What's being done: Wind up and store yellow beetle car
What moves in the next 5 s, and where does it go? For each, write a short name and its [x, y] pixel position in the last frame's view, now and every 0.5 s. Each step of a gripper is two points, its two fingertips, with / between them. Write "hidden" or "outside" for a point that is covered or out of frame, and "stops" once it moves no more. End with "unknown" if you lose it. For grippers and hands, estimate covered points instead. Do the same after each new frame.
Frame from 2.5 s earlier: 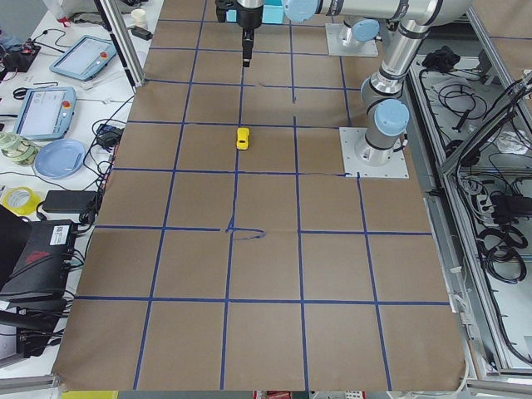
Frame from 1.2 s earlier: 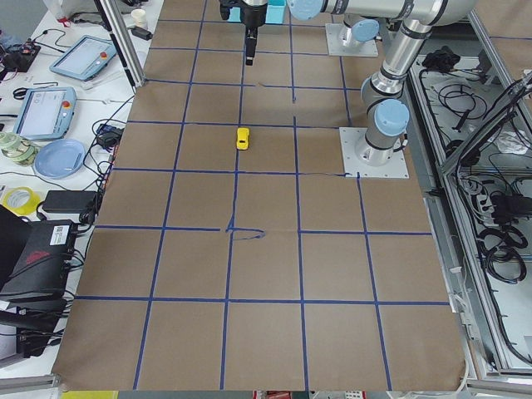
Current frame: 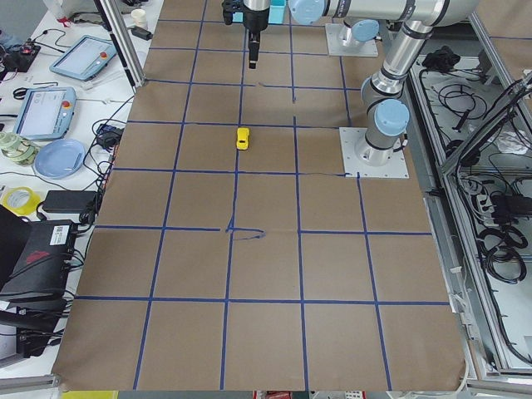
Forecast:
robot's left gripper: [252, 69]/[253, 52] [251, 69]/[252, 53] [251, 81]/[259, 65] [247, 105]/[263, 94] [240, 114]/[260, 109] [231, 120]/[251, 119] [228, 132]/[245, 132] [232, 133]/[247, 134] stops

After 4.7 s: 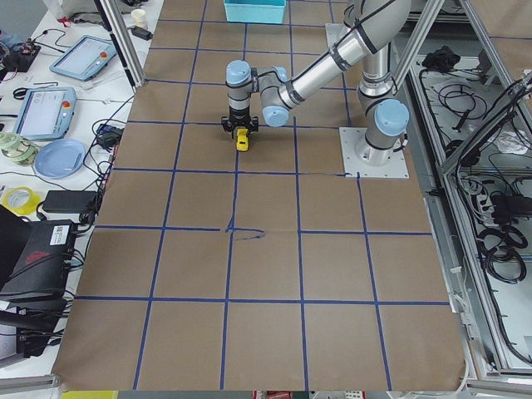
yellow beetle toy car: [243, 139] [242, 139] [242, 139] [243, 139] [243, 141] [243, 144] [243, 148] [243, 154] [243, 160] stops
robot's left gripper: [234, 137]/[247, 137] [234, 135]/[247, 135] [238, 136]/[251, 136] [238, 138]/[251, 137] [240, 140]/[250, 139] [240, 142]/[250, 141] [239, 148]/[249, 147] [239, 155]/[249, 154] [238, 162]/[249, 161] [238, 164]/[249, 163] [231, 162]/[253, 160]

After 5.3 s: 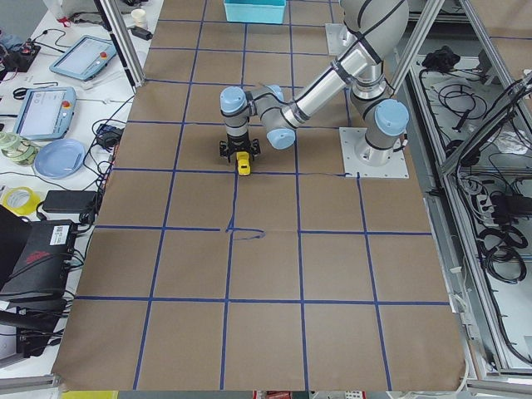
yellow beetle toy car: [244, 163] [243, 163] [243, 164] [243, 166] [244, 173] [246, 180] [246, 187] [248, 194] [250, 168] [251, 111] [253, 60]
robot's left gripper: [231, 161]/[253, 159] [233, 161]/[253, 160] [238, 163]/[249, 163] [239, 169]/[250, 169] [240, 174]/[251, 173] [241, 179]/[252, 179] [242, 186]/[252, 186] [244, 195]/[255, 195] [241, 198]/[260, 197] stops

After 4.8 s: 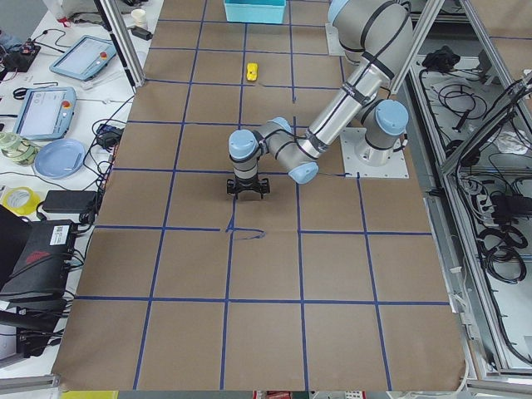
yellow beetle toy car: [252, 72] [256, 35] [257, 32] [258, 33] [258, 33] [258, 33] [258, 33] hidden hidden hidden hidden
robot's left gripper: [239, 197]/[261, 197] [238, 197]/[261, 196] [238, 197]/[261, 196] [233, 188]/[256, 186] [223, 151]/[246, 145] [227, 98]/[245, 87] [238, 78]/[247, 63] [249, 72]/[252, 55] [254, 76]/[253, 59] stops
robot's right gripper: outside outside outside outside outside [261, 12]/[244, 8] [262, 22]/[246, 20] [264, 29]/[248, 30] [264, 34]/[251, 35] [259, 32]/[251, 32] [249, 12]/[241, 12]

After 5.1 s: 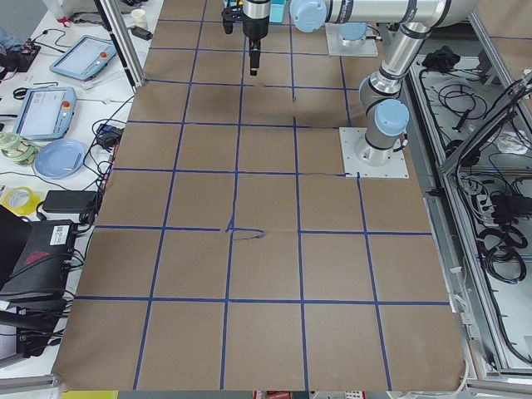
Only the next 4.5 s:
robot's right gripper: [247, 6]/[238, 5] outside outside outside [264, 4]/[256, 5] outside outside outside outside outside

